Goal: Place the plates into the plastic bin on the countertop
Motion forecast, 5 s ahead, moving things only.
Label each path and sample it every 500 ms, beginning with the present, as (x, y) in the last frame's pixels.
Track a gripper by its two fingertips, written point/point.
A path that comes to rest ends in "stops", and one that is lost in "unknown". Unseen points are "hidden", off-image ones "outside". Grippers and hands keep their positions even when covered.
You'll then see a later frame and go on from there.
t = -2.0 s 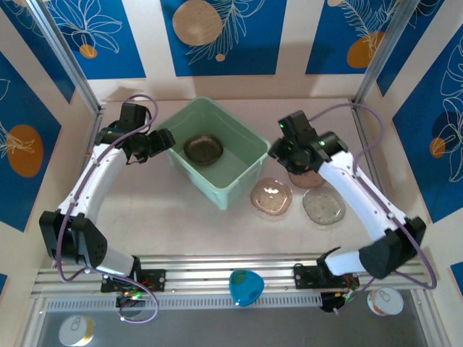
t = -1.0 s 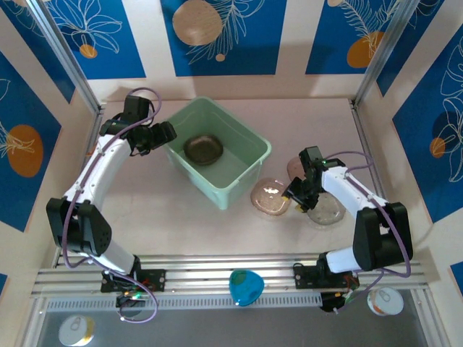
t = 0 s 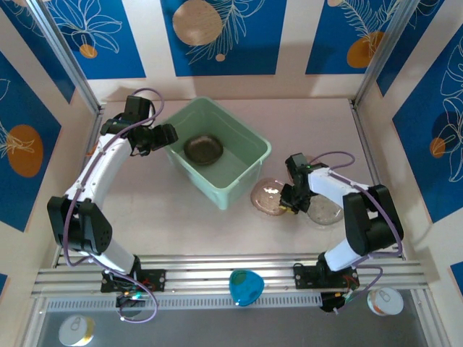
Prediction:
pink translucent plate: (271, 197) (266, 168) (261, 139) (255, 110) (214, 121) (207, 137) (202, 143) (202, 146) stops
robot's left gripper: (154, 147)/(173, 139) (154, 145)/(172, 137) (156, 147)/(174, 139) (154, 145)/(172, 136) (150, 143)/(168, 134) (147, 143)/(165, 134) (147, 144)/(165, 135) (148, 149)/(166, 140) stops
robot's right gripper: (285, 207)/(289, 210) (291, 201)/(291, 201) (318, 173)/(318, 173) (272, 127)/(273, 128) (226, 135)/(226, 135) (218, 147)/(218, 148) (212, 151)/(212, 152) (213, 157)/(213, 158) (209, 143)/(221, 159) (206, 132)/(222, 146) (203, 133)/(217, 138)

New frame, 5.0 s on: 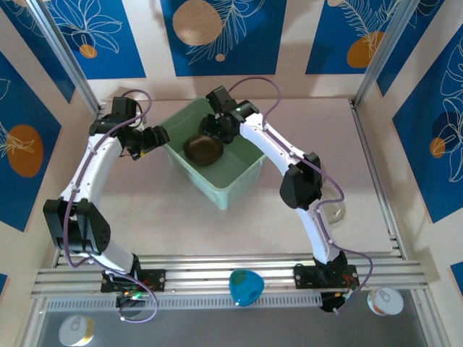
pink translucent plate: (307, 172) (307, 172) (307, 172) (307, 172) (307, 172) (307, 172) (307, 172) (307, 172) (306, 172) (304, 167) (299, 162)
robot's left gripper: (148, 151)/(165, 142) (149, 152)/(166, 143) (149, 151)/(166, 142) (149, 151)/(167, 142) (148, 151)/(165, 141) (150, 156)/(167, 145) (155, 155)/(172, 144) stops
robot's right gripper: (203, 133)/(217, 138) (202, 155)/(212, 156) (205, 151)/(215, 152) (198, 126)/(211, 128) (230, 113)/(242, 116) (307, 156)/(318, 164) (324, 166)/(336, 174) (322, 167)/(334, 173) (317, 170)/(326, 174) (317, 171)/(322, 172) (314, 168)/(315, 168)

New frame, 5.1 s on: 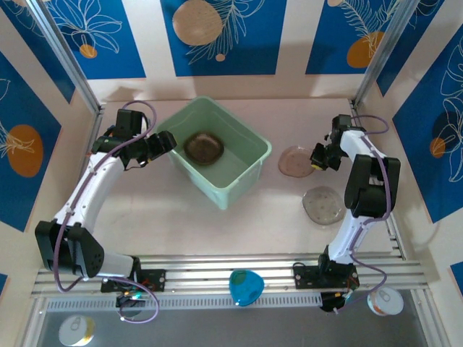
pink translucent plate: (298, 161) (311, 131) (269, 125) (228, 118) (207, 125) (201, 137) (202, 143) (203, 146) stops
robot's left gripper: (156, 154)/(173, 144) (156, 153)/(174, 144) (155, 152)/(173, 143) (156, 150)/(174, 142) (150, 151)/(169, 144) stops
robot's right gripper: (315, 166)/(315, 166) (329, 140)/(330, 141) (316, 106)/(317, 107) (242, 114)/(243, 115) (223, 138)/(224, 138) (215, 145)/(215, 146) (215, 150)/(215, 151) (215, 153)/(215, 154) (214, 147)/(218, 152) (207, 140)/(220, 152) (210, 111)/(227, 123)

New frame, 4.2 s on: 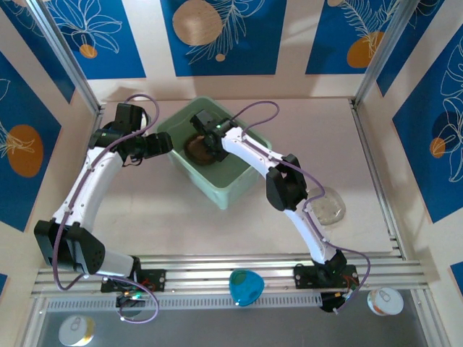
grey translucent plate: (323, 206) (323, 206) (323, 206) (323, 206) (323, 206) (323, 206) (323, 206) (318, 201) (312, 196) (309, 193) (310, 192)
robot's left gripper: (148, 152)/(168, 146) (148, 153)/(168, 147) (151, 151)/(170, 145) (158, 147)/(177, 139) (158, 145)/(177, 138) (155, 155)/(174, 148) stops
robot's right gripper: (211, 144)/(221, 153) (204, 131)/(218, 143) (228, 113)/(245, 123) (277, 126)/(292, 135) (300, 169)/(315, 180) (312, 199)/(324, 213) (304, 199)/(317, 213) (287, 189)/(301, 200) (303, 180)/(313, 193) (315, 211)/(322, 225) (318, 209)/(322, 218)

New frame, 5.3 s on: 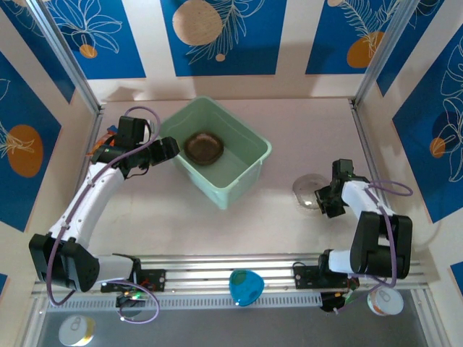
grey translucent plate: (313, 192) (287, 152) (261, 113) (233, 102) (199, 133) (202, 145) stops
robot's left gripper: (157, 157)/(176, 149) (158, 157)/(176, 149) (161, 155)/(179, 147) (157, 150)/(176, 142) (145, 149)/(165, 141) (142, 151)/(162, 143) (144, 152)/(164, 144) (144, 152)/(164, 144) (140, 150)/(161, 143) (121, 177)/(149, 174) (128, 178)/(154, 178)
robot's right gripper: (322, 208)/(322, 208) (329, 200)/(329, 200) (322, 133)/(322, 133) (234, 118)/(234, 118) (214, 140)/(214, 141) (214, 149)/(214, 149) (209, 146)/(221, 154) (199, 121)/(220, 132) (240, 104)/(264, 112) (307, 164)/(334, 171) (306, 175)/(331, 180)

